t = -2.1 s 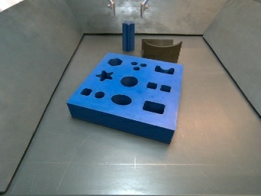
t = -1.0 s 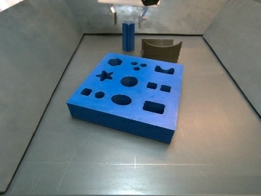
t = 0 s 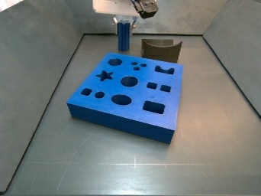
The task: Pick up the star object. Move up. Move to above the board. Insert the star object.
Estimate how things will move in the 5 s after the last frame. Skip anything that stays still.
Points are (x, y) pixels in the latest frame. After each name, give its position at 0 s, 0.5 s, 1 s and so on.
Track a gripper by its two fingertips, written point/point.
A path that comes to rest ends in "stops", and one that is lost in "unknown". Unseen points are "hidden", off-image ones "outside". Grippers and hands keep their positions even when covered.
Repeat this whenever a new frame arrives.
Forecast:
blue star-shaped peg: (124, 36) (123, 36) (123, 32) (121, 19) (120, 7) hidden hidden hidden hidden hidden hidden
gripper: (130, 36)/(120, 35) (130, 36)/(120, 35) (129, 35)/(119, 34) (128, 16)/(118, 16) outside outside outside outside outside outside outside

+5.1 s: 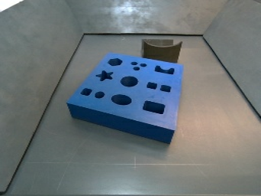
blue star-shaped peg: hidden (115, 1) (119, 9) (112, 24) (105, 38) (103, 47) (107, 52) (109, 57) (106, 58) (105, 62) (104, 67)
gripper: outside outside outside (132, 15)/(113, 14) (114, 42)/(97, 41) (113, 48)/(97, 45) (119, 55)/(104, 51) (119, 59)/(104, 55) (113, 60)/(99, 55) (114, 69)/(101, 64) (114, 77)/(102, 72)

